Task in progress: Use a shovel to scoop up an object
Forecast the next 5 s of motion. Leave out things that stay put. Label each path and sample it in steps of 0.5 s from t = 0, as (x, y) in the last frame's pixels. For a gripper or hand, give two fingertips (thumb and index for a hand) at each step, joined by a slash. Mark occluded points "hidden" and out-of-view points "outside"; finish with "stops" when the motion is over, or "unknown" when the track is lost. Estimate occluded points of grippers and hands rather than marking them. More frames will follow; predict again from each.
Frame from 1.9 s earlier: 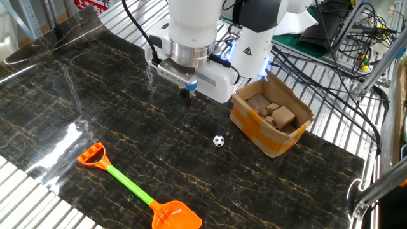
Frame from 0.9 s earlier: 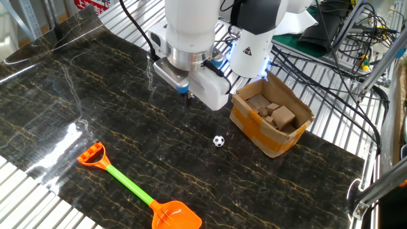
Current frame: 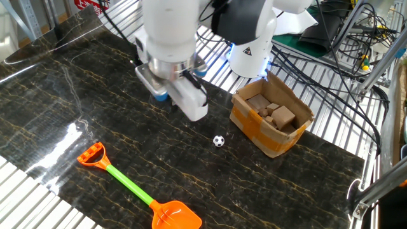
human hand: outside outside outside outside outside outside outside outside outside (246, 228)/(242, 223) (222, 220)/(216, 214)
gripper: (170, 111)/(170, 111) (156, 113)/(156, 113) (137, 117)/(137, 117) (135, 118)/(135, 118) (135, 118)/(135, 118) (135, 118)/(135, 118) (128, 121)/(128, 121) (122, 137)/(122, 137) (123, 154)/(123, 154) (123, 163)/(123, 163) (123, 167)/(123, 167)

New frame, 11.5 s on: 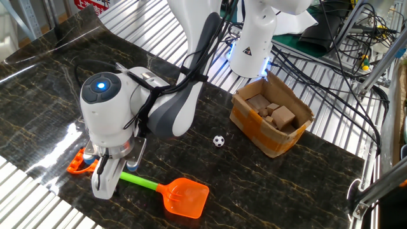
orange and green toy shovel: (140, 181) (140, 181) (140, 181) (140, 181) (140, 180) (141, 180) (141, 179) (140, 178) (139, 172) (139, 166) (138, 160)
gripper: (127, 168)/(118, 191) (134, 163)/(123, 188) (134, 164)/(123, 189) (135, 165)/(124, 190) (135, 165)/(124, 190) (135, 165)/(124, 190) (135, 165)/(124, 190) (130, 175)/(128, 179) (129, 170)/(128, 174) (129, 165)/(128, 169) (130, 161)/(130, 165)

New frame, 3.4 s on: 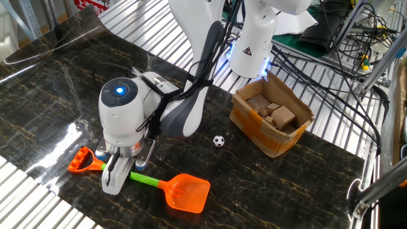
orange and green toy shovel: (141, 179) (139, 174) (139, 167) (138, 161) (140, 157) (143, 153) (142, 152) (144, 151) (145, 150) stops
human hand: outside outside outside outside outside outside (265, 220)/(261, 216) (259, 203)/(254, 197) (238, 170)/(236, 154) (223, 151)/(223, 134) (221, 147)/(220, 135)
gripper: (135, 165)/(124, 190) (130, 172)/(128, 176) (129, 167)/(128, 171) (129, 161)/(130, 165) (134, 157)/(135, 161) (136, 155)/(137, 159) (136, 153)/(138, 157) (136, 153)/(137, 157) (140, 150)/(142, 154) stops

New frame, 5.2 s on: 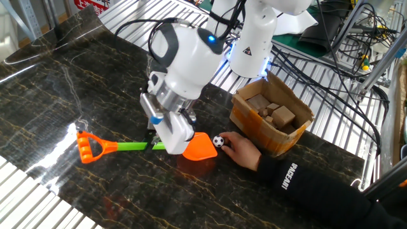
orange and green toy shovel: (148, 146) (149, 145) (151, 144) (156, 143) (163, 144) (170, 145) (176, 143) (169, 148) (161, 153) (156, 157) (151, 159)
small black and white soccer ball: (219, 141) (218, 140) (215, 140) (208, 144) (214, 140) (216, 142) (217, 137) (210, 141) (203, 146) (198, 148) (192, 144)
human hand: (222, 147)/(219, 135) (220, 145)/(220, 134) (219, 144)/(218, 134) (217, 144)/(212, 137) (223, 137)/(218, 134) (244, 139)/(240, 135) (278, 181)/(274, 176) outside outside outside outside
gripper: (143, 148)/(145, 152) (144, 147)/(146, 151) (146, 145)/(148, 149) (150, 145)/(152, 148) (157, 145)/(159, 149) (164, 146)/(165, 150) (168, 145)/(170, 149) (166, 148)/(168, 151) (156, 155)/(158, 159) (146, 160)/(148, 163) (143, 160)/(146, 164)

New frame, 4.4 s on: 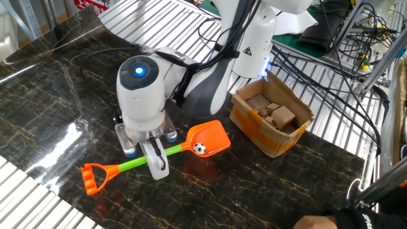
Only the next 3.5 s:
orange and green toy shovel: (156, 156) (152, 159) (148, 161) (144, 163) (139, 165) (140, 165) stops
small black and white soccer ball: (199, 148) (193, 145) (188, 142) (182, 138) (177, 135) (178, 138) (179, 141) (180, 144)
gripper: (148, 159)/(149, 163) (144, 160)/(146, 164) (142, 160)/(145, 164) (138, 162)/(141, 164) (138, 164)/(141, 167) (138, 164)/(141, 167) (138, 164)/(141, 167) (132, 160)/(147, 171)

